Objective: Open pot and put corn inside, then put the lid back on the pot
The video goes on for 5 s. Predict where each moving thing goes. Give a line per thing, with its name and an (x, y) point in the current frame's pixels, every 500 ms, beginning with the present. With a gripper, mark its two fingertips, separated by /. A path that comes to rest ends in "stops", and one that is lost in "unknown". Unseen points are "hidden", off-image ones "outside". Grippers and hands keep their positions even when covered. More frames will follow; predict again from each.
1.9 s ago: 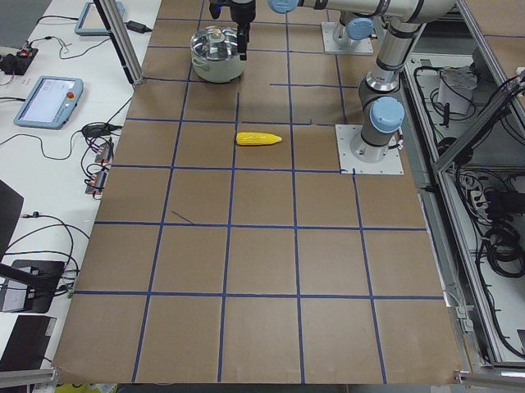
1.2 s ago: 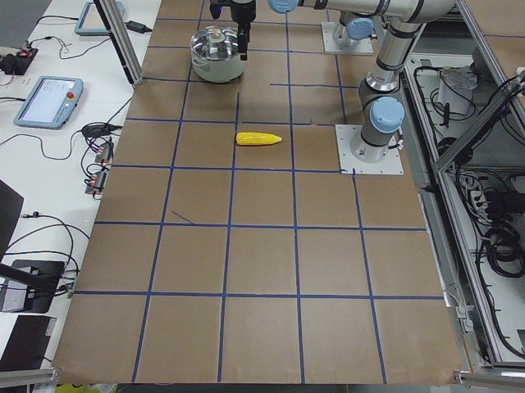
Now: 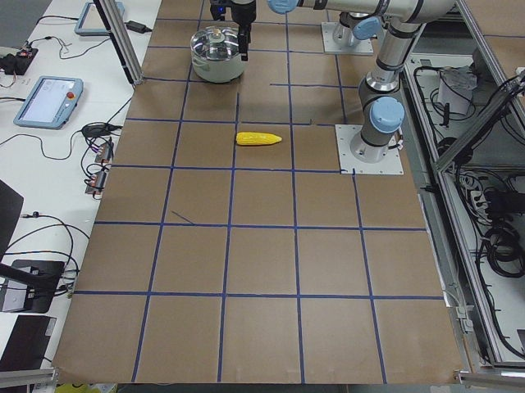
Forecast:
robot's left gripper: (245, 61)/(248, 44) (245, 61)/(248, 44) (245, 61)/(248, 44) (245, 61)/(247, 45) (245, 61)/(247, 45) (245, 61)/(247, 45) (246, 62)/(248, 46) (249, 99)/(252, 81) (247, 132)/(250, 116) (249, 144)/(251, 127) (251, 144)/(252, 135)
robot's right gripper: (225, 20)/(223, 8) (217, 29)/(216, 17) (217, 36)/(216, 24) (217, 39)/(216, 27) (217, 39)/(217, 31) (215, 33)/(215, 26) (216, 11)/(215, 5) outside outside stops

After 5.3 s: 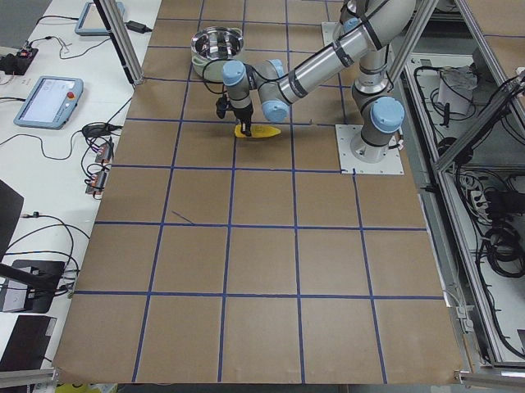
yellow corn cob: (257, 131) (244, 100) (231, 68) (221, 46) (219, 50) (217, 53) stops
robot's left gripper: (250, 136)/(250, 130) (235, 102)/(235, 97) (219, 64)/(220, 59) (212, 45)/(213, 40) (211, 49)/(212, 43) (209, 50)/(212, 36) (203, 50)/(208, 35) (218, 65)/(223, 49) (233, 62)/(236, 46) (232, 60)/(236, 44) (235, 65)/(238, 48)
robot's right gripper: outside outside outside outside outside outside outside (225, 22)/(222, 15) (218, 33)/(215, 26) (218, 35)/(215, 29) (218, 37)/(215, 31)

